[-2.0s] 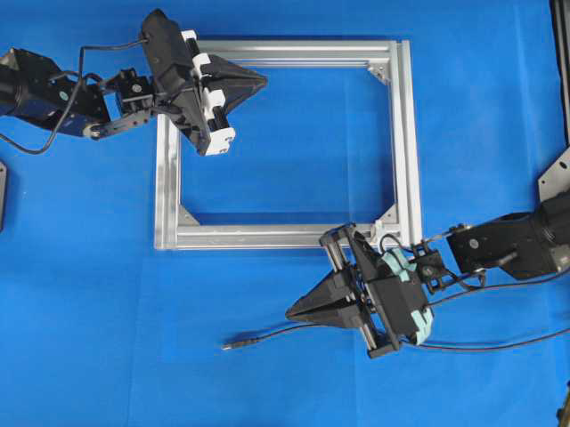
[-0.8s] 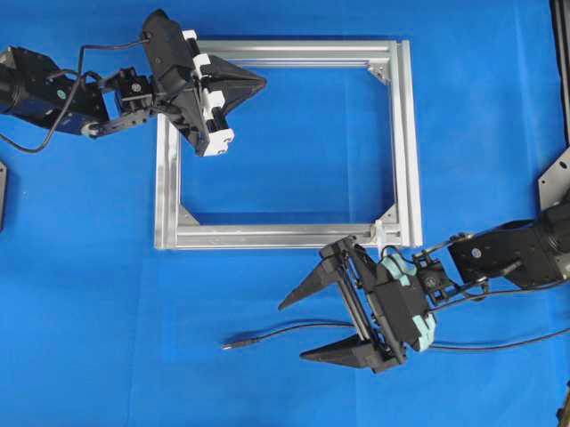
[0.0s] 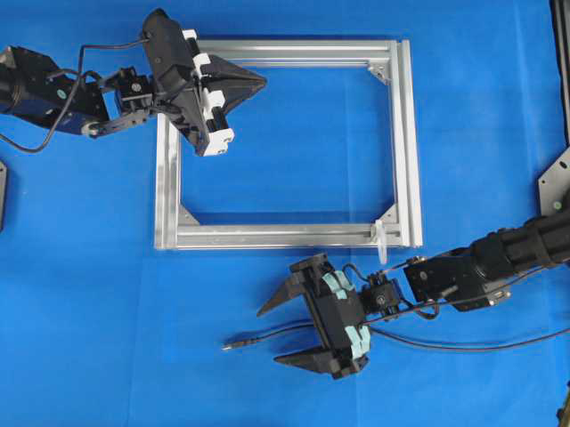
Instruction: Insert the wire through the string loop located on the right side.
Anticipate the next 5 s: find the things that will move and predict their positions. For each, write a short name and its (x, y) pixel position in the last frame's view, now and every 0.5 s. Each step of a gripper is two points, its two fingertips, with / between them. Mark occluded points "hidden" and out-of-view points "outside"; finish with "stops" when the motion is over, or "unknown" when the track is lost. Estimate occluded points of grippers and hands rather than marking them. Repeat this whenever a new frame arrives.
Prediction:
black wire with plug: (395, 340) (395, 340) (395, 337) (395, 334) (395, 333) (395, 333) (405, 324) (430, 302) (455, 280) (475, 265) (485, 254)
robot's right gripper: (276, 370)/(257, 311) (269, 344)/(266, 336) (268, 340)/(267, 339) (271, 340)/(270, 339) (272, 339)/(272, 338) (272, 339)/(272, 338) (273, 339)/(272, 338) (289, 332)/(288, 331) (376, 294)/(375, 293) (444, 268)/(444, 266) (448, 254)/(447, 253)

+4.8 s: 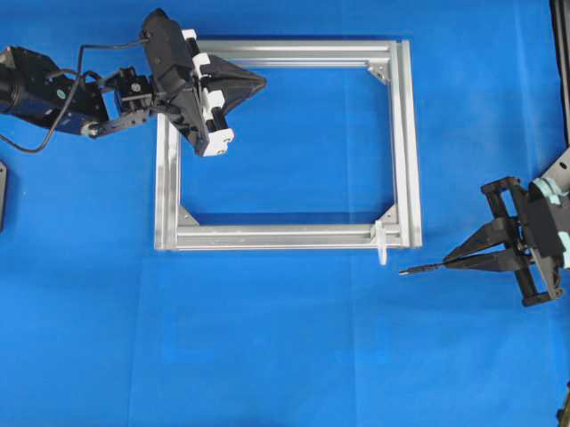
black wire with plug: (485, 259) (484, 247) (483, 236) (483, 231) (483, 231) (483, 231) (483, 231) (479, 232) (472, 235) (465, 239) (458, 243)
robot's left gripper: (263, 80)/(264, 83) (263, 80)/(264, 83) (263, 80)/(264, 83) (263, 80)/(264, 84) (263, 80)/(264, 84) (263, 80)/(264, 83) (263, 80)/(264, 83) (263, 80)/(264, 84) (263, 80)/(264, 84) (263, 80)/(264, 84) (276, 138)/(276, 141)
robot's right gripper: (451, 264)/(451, 263) (443, 235)/(442, 234) (442, 234)/(442, 233) (442, 234)/(442, 233) (442, 235)/(442, 233) (442, 234)/(442, 233) (442, 235)/(442, 233) (438, 235)/(438, 233) (405, 239)/(405, 238) (392, 242)/(392, 240) (392, 242)/(392, 240)

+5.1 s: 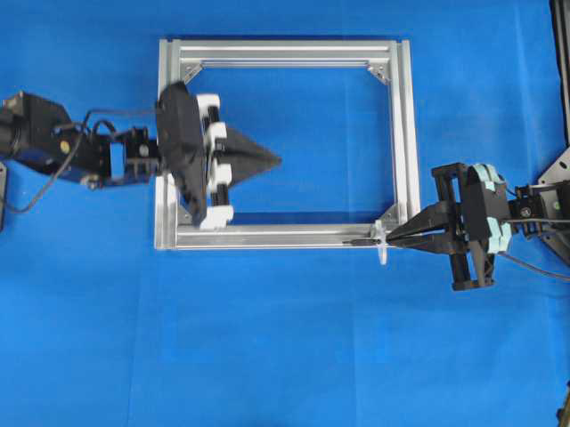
robot's left gripper: (278, 164)/(278, 168) (275, 237)/(275, 242) (313, 237)/(313, 241) (370, 242)/(370, 246) (371, 232)/(371, 257) (372, 217)/(373, 275) (368, 224)/(369, 279) (367, 224)/(369, 278) (365, 233)/(366, 270) (368, 245)/(368, 253) (368, 245)/(368, 253)

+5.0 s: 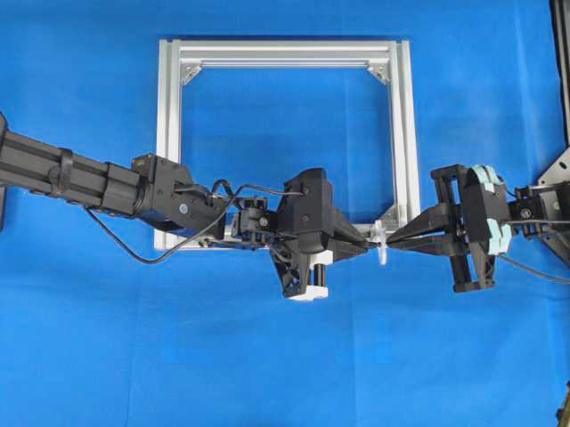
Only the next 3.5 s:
black wire with plug: (458, 245) (458, 245) (448, 246) (415, 252) (371, 254) (346, 246) (346, 246) (350, 243)
robot's left gripper: (368, 245)/(368, 253) (371, 246)/(371, 255) (350, 245)/(350, 254) (276, 233)/(276, 242) (190, 229)/(190, 237) (138, 223)/(137, 231) (138, 215)/(135, 240) (138, 201)/(134, 249)
robot's right gripper: (392, 243)/(392, 240) (396, 272)/(389, 212) stops

